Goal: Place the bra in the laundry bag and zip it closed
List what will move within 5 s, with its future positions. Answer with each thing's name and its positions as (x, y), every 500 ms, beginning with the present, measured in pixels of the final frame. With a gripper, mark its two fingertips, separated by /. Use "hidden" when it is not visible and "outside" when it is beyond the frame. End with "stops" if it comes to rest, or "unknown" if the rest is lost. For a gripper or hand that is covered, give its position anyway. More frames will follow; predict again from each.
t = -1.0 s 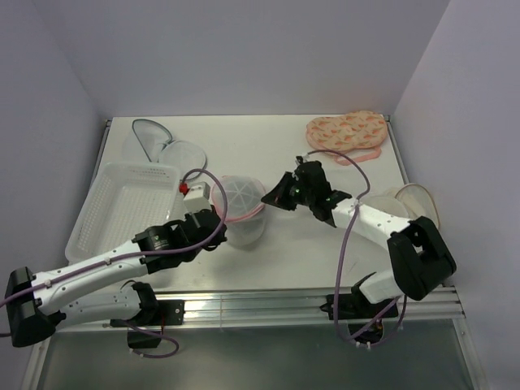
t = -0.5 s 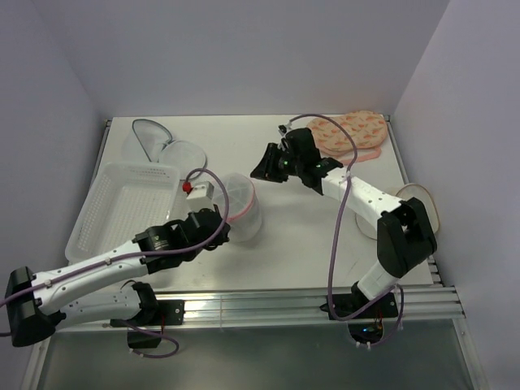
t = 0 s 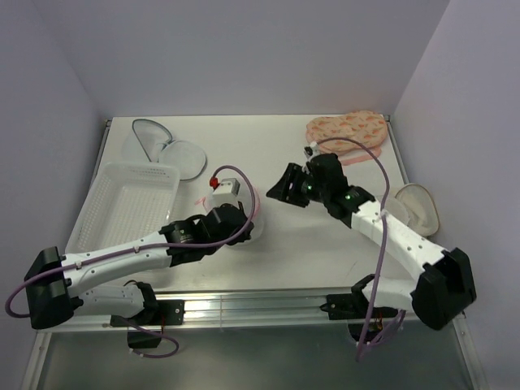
robot's left gripper: (252, 224)/(252, 224) (256, 225)/(256, 225) (257, 226)/(257, 226) (245, 228)/(245, 228) (231, 235)/(231, 235) (255, 229)/(255, 229) (260, 228)/(260, 228) (261, 228)/(261, 228) (250, 232)/(250, 232) (230, 237)/(230, 237) (223, 230)/(223, 230)
robot's right gripper: (267, 194)/(278, 198) (261, 208)/(270, 214) (254, 208)/(261, 213) (260, 201)/(260, 201) (250, 186)/(251, 187) (257, 183)/(269, 186) (261, 214)/(272, 217) (254, 213)/(261, 215) (257, 211)/(257, 211) stops

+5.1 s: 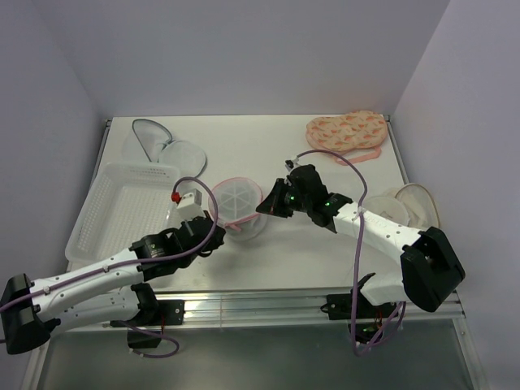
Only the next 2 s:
robot's left gripper: (223, 230)/(223, 230) (223, 227)/(223, 227) (216, 228)/(226, 226) (209, 218)/(224, 216) (199, 211)/(214, 210)
robot's right gripper: (259, 209)/(259, 209) (259, 208)/(259, 208) (260, 204)/(269, 207) (267, 193)/(287, 198) (297, 204)/(318, 207)

